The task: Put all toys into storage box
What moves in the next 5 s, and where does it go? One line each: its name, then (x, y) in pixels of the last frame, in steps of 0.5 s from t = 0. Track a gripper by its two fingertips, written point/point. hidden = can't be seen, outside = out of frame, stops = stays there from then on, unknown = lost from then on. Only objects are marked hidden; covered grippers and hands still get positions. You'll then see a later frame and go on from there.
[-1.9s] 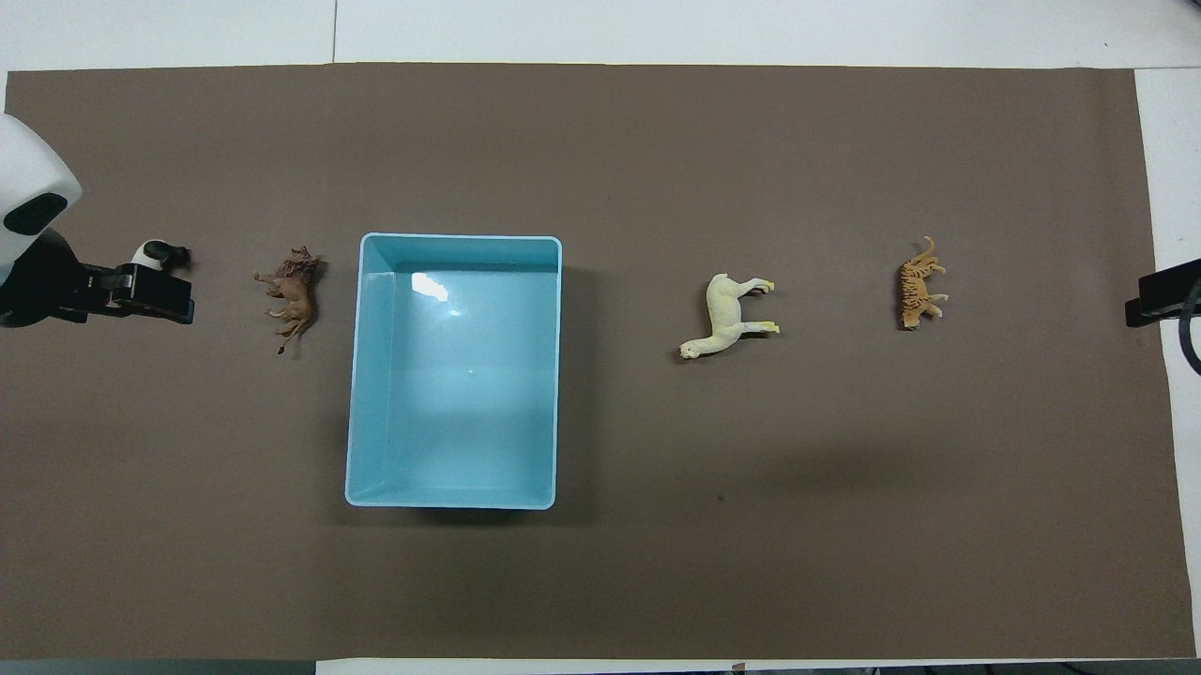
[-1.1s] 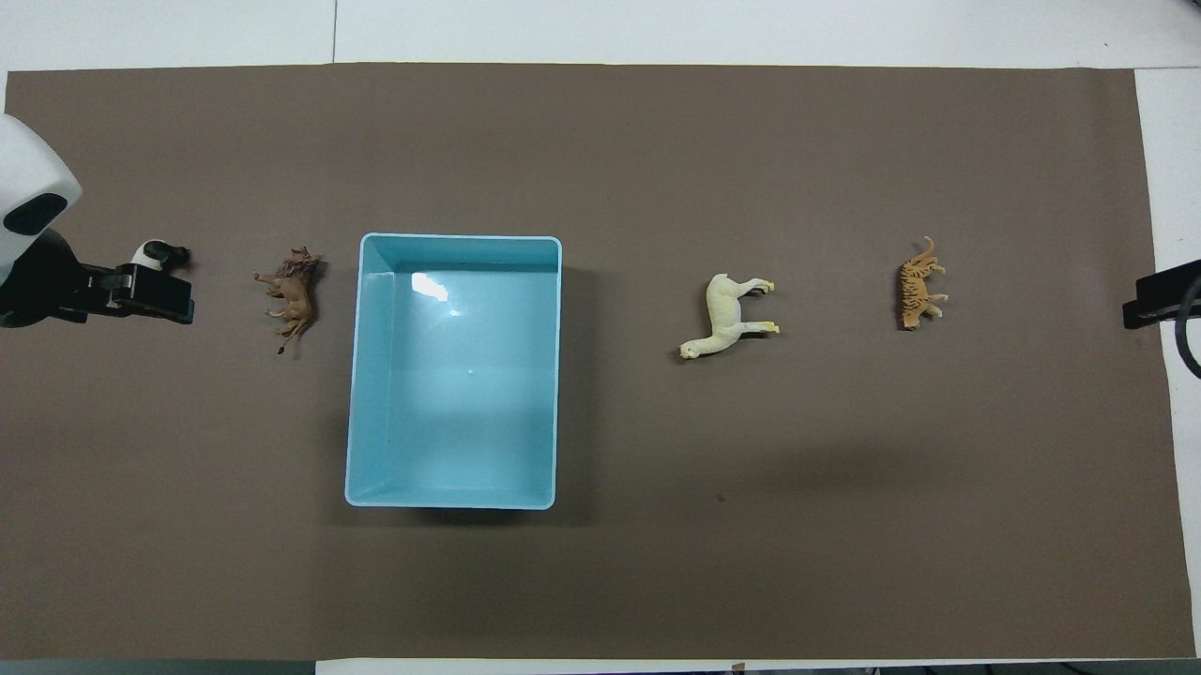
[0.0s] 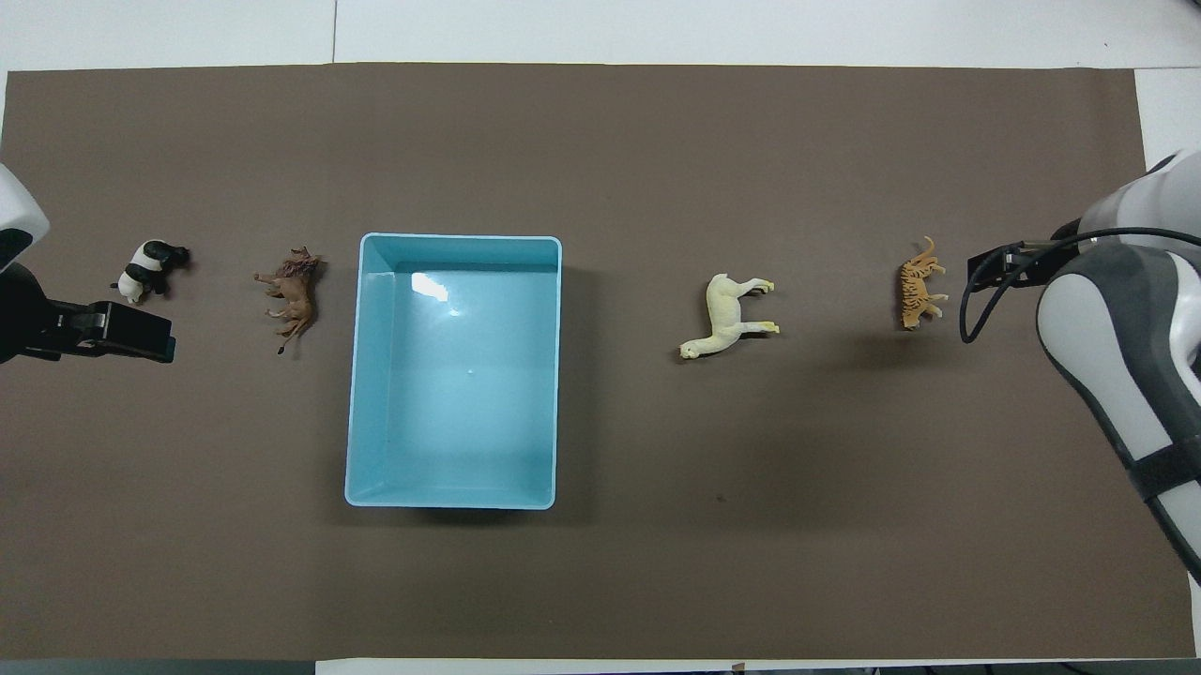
brown toy lion: (291, 296) (291, 296) (291, 296) (291, 296) (291, 296) (289, 296) (268, 279) (332, 295) (436, 360) (441, 373) hidden
orange toy tiger: (919, 287) (919, 287) (919, 287) (919, 287) (924, 283) (928, 266) (947, 238) (989, 208) (990, 210) hidden hidden
robot's left gripper: (162, 348)/(56, 347) (183, 295)/(85, 298) (234, 265)/(161, 274) (306, 303)/(240, 308) (321, 312)/(256, 317) (319, 313)/(284, 316) (279, 284)/(254, 287) (395, 309)/(367, 317) (443, 342)/(384, 358) (292, 298)/(211, 303) (124, 259)/(43, 261)
robot's right gripper: (1053, 288)/(975, 284) (987, 274)/(917, 274) (951, 276)/(885, 276) (953, 288)/(888, 287) (928, 295)/(899, 294) (915, 284)/(897, 283) (955, 227)/(933, 226) (998, 210)/(974, 209) (1003, 217)/(978, 215) (783, 252)/(756, 248) (532, 304)/(507, 302)

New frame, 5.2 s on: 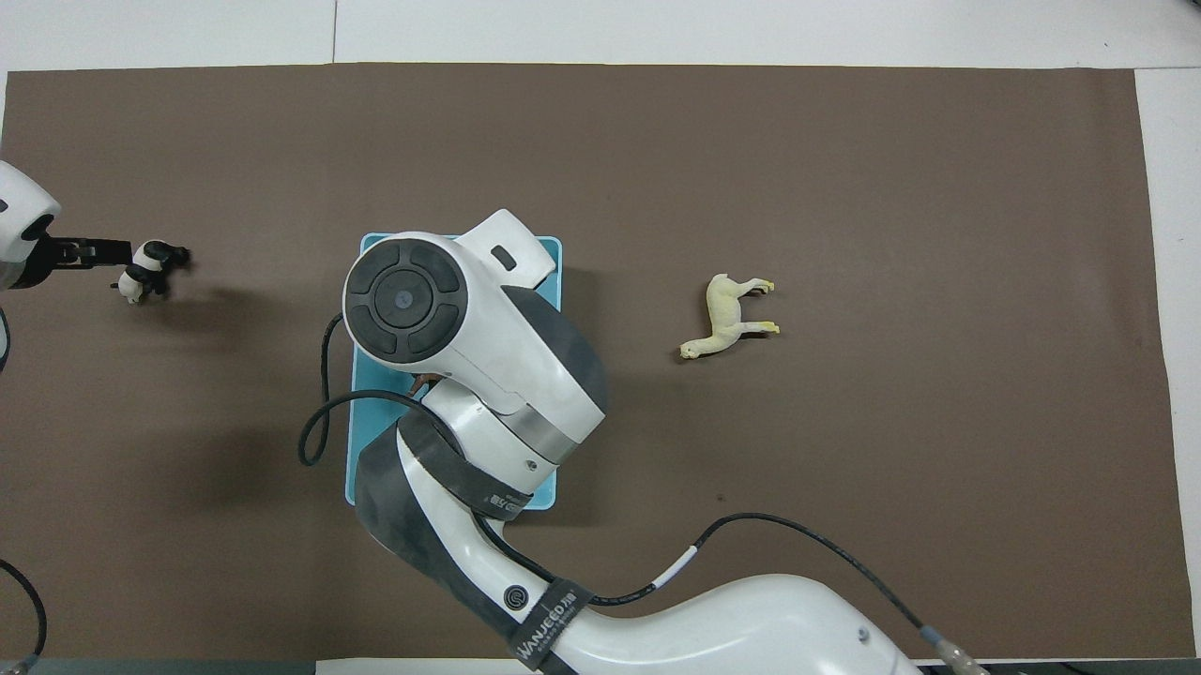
black and white toy panda: (150, 270) (150, 270) (150, 270) (154, 283) (160, 301) (161, 306) (161, 306) (159, 309) (170, 308) (199, 292) (231, 272)
robot's left gripper: (116, 253)/(37, 256) (169, 257)/(97, 257) (186, 254)/(118, 253) (183, 251)/(136, 251) (173, 236)/(162, 237) (170, 229)/(151, 231) (151, 253)/(76, 254) (165, 281)/(94, 284) (191, 301)/(124, 309) (213, 297)/(180, 305) (266, 271)/(265, 272)
robot's right gripper: (493, 315)/(471, 313) (471, 308)/(440, 308) (562, 278)/(483, 264) (760, 211)/(677, 198) (772, 274)/(703, 266) (765, 300)/(699, 293) (744, 297)/(694, 292) (737, 284)/(702, 280) (751, 254)/(712, 249) (753, 249)/(715, 244) (758, 238)/(718, 233)

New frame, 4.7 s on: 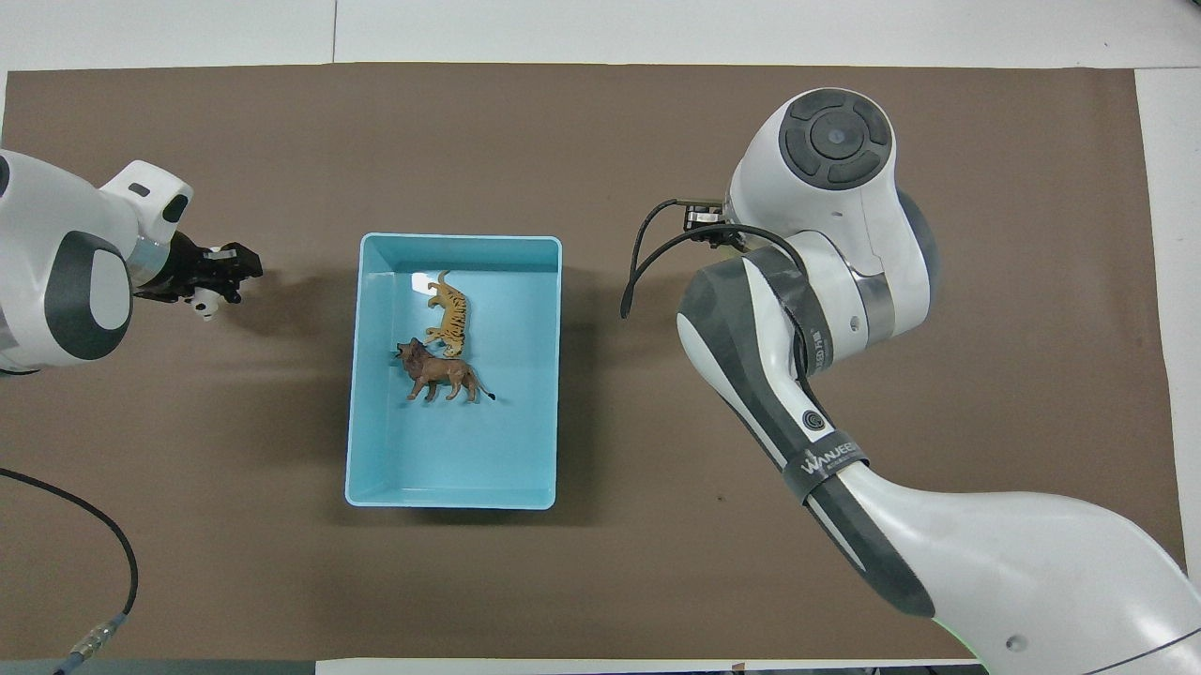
orange toy tiger: (447, 315) (447, 315) (445, 315) (430, 312) (420, 309) hidden hidden (420, 309) stops
black and white toy panda: (214, 281) (242, 265) (444, 309) (479, 319) (503, 326) hidden hidden hidden (505, 328) stops
cream toy horse: hidden hidden hidden hidden (612, 273) (482, 325) hidden (460, 294) stops
robot's left gripper: (242, 280)/(223, 286) (292, 273)/(292, 273) (462, 309)/(441, 320) (442, 284)/(375, 320) (242, 285)/(156, 312) (224, 313)/(131, 326) (206, 296)/(113, 309) (193, 301)/(99, 313) stops
robot's right gripper: (755, 244)/(716, 239) (763, 231)/(722, 226) (770, 216)/(727, 210) (762, 211)/(717, 203) (602, 233)/(553, 224) (472, 286)/(429, 282) (477, 293)/(408, 280) (575, 200)/(491, 169) (891, 123)/(802, 118) (1054, 156)/(963, 150) (1160, 244)/(1063, 237)

